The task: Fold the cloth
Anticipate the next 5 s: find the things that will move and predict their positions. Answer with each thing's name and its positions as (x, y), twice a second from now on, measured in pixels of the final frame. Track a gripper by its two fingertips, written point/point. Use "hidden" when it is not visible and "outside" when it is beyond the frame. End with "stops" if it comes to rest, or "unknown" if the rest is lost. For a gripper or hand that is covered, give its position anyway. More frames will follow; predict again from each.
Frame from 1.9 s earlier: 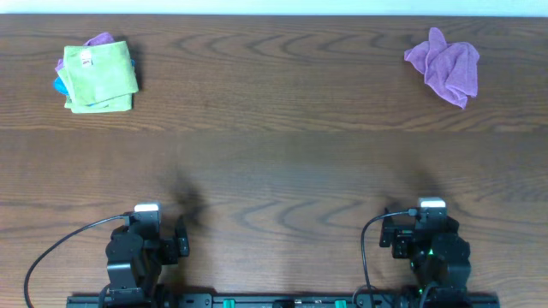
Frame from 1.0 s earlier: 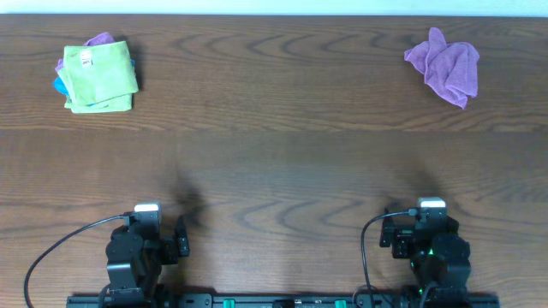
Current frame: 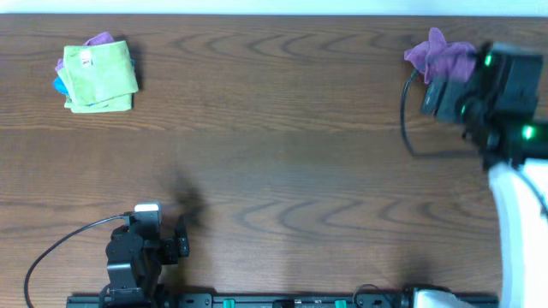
purple cloth: (447, 68) (447, 68) (447, 68) (445, 69) (444, 70) (438, 74) (423, 97) (316, 79) (310, 93) (315, 99) (316, 100)
robot's right gripper: (433, 82)/(485, 94) (463, 48)/(506, 64) (475, 26)/(516, 43) (459, 40)/(494, 57) (445, 57)/(474, 75) (449, 79)/(449, 79) (429, 70)/(429, 70) (323, 57)/(323, 57) (319, 80)/(319, 80) (312, 84)/(350, 83) (317, 117)/(356, 122)

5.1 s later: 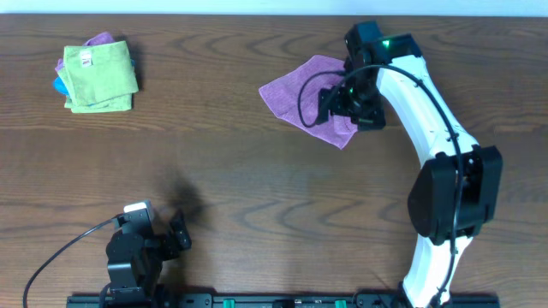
purple cloth: (316, 100) (316, 100) (316, 100) (315, 100) (305, 110) (288, 131) (284, 135) stops
robot's right gripper: (320, 123)/(357, 130) (322, 134)/(352, 143) (321, 132)/(348, 140) (328, 140)/(335, 142) (303, 158)/(303, 158) (243, 178)/(254, 178) (268, 148)/(294, 151) (295, 176)/(321, 178) (295, 178)/(319, 179) (292, 175)/(315, 177) (298, 174)/(301, 175)

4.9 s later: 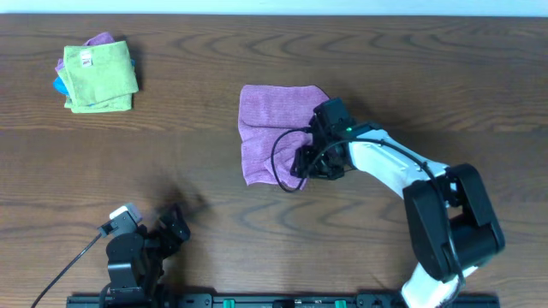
purple cloth: (284, 135) (287, 138) (299, 147) (307, 155) stops
robot's left gripper: (146, 225)/(177, 207) (146, 226)/(177, 207) (148, 226)/(179, 208) (170, 221)/(198, 208) (173, 206)/(203, 183) (207, 181)/(233, 150) (237, 180)/(260, 149) (241, 189)/(266, 160) (245, 204)/(267, 174) (252, 203)/(273, 171) (261, 195)/(274, 174)
robot's right gripper: (292, 173)/(308, 174) (320, 180)/(320, 180) (349, 186)/(349, 186) (343, 187)/(369, 190) (353, 169)/(380, 176) (362, 167)/(388, 176) (360, 182)/(383, 192) (354, 192)/(376, 203) (353, 190)/(376, 201) (350, 195)/(371, 207) (349, 192)/(369, 205)

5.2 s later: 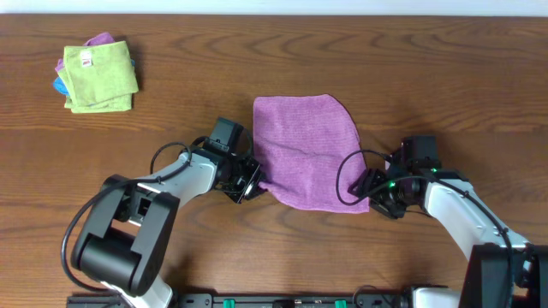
purple cloth: (307, 154) (307, 153) (307, 158) (307, 163) (306, 160) (306, 143) (306, 137) (307, 134) stops
robot's left gripper: (267, 189)/(270, 183) (268, 186)/(269, 185) (271, 182)/(271, 181) (262, 194)/(263, 193) (265, 178)/(265, 178) (261, 145)/(262, 144) (263, 132)/(264, 131) (266, 117)/(267, 117) (263, 118)/(264, 115) (242, 114)/(247, 104) (260, 88)/(261, 88)
robot's right gripper: (350, 189)/(368, 202) (344, 188)/(354, 195) (348, 193)/(348, 193) (350, 201)/(350, 201) (352, 178)/(352, 178) (351, 151)/(351, 151) (351, 137)/(351, 137) (353, 130)/(353, 130) (351, 129)/(351, 129) (337, 115)/(363, 129) (354, 110)/(378, 129)

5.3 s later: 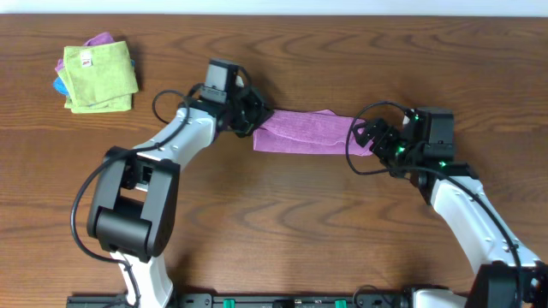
purple cloth: (311, 133) (311, 133) (311, 133) (310, 133) (308, 132) (310, 126) (301, 119) (289, 122) (278, 126) (270, 127) (262, 129)
robot's left gripper: (272, 113)/(273, 113) (260, 119)/(260, 119) (264, 129)/(265, 129) (266, 129)/(266, 129) (266, 129)/(266, 129) (266, 129)/(266, 129) (266, 129)/(266, 129) (265, 131)/(265, 130) (245, 128)/(246, 128) (243, 127)/(243, 127) (238, 125)/(238, 125)
robot's right gripper: (355, 128)/(380, 151) (353, 137)/(378, 160) (354, 137)/(379, 161) (350, 126)/(372, 148) (351, 138)/(351, 138) (355, 117)/(355, 117) (330, 100)/(330, 100) (298, 115)/(298, 115) (286, 113)/(286, 113) (265, 127)/(265, 127) (256, 130)/(256, 130)

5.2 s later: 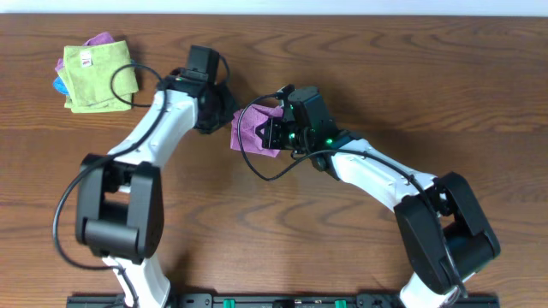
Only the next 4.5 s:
robot's left gripper: (228, 115)/(228, 115) (220, 116)/(220, 116) (201, 111)/(202, 110) (193, 108)/(194, 108) (184, 104)/(184, 103) (175, 101)/(175, 101) (175, 99)/(175, 99) (175, 97)/(175, 97) (171, 96)/(172, 96) (164, 92)/(165, 92)
robot's right gripper: (257, 130)/(257, 130) (252, 121)/(252, 121) (243, 128)/(244, 128) (219, 136)/(250, 134) (217, 128)/(248, 127) (232, 103)/(266, 97) (235, 112)/(269, 105) (218, 141)/(250, 132) (217, 140)/(250, 132) (220, 133)/(247, 124)

